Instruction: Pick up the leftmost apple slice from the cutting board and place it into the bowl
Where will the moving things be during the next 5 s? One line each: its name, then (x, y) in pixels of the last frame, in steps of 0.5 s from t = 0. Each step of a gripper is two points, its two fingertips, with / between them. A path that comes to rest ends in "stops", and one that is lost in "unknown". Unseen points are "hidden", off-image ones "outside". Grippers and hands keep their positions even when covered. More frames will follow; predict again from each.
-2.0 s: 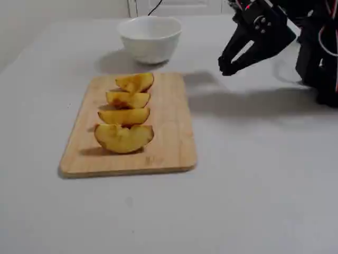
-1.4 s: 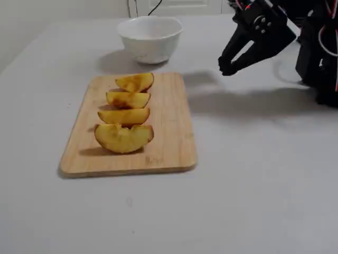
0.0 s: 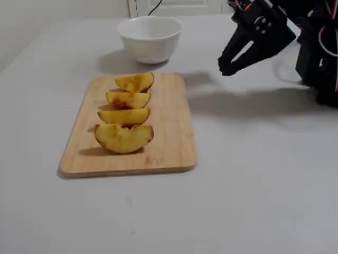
apple slice with red skin: (124, 138) (124, 138) (124, 138) (121, 132) (117, 126) (104, 70) (109, 27) (141, 27) (149, 44) stops
black robot gripper: (221, 70)/(224, 74) (223, 83)/(226, 85) (162, 91)/(165, 93) (146, 115)/(154, 111) (130, 140)/(143, 130) (104, 85)/(119, 84) (101, 37)/(116, 42) (131, 27)/(142, 32) (129, 20)/(142, 25) outside outside

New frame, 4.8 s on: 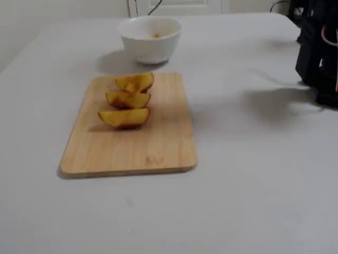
black robot gripper: outside (222, 32)/(225, 37) (225, 46)/(228, 50) (227, 60)/(231, 64) (229, 68)/(233, 72) stops

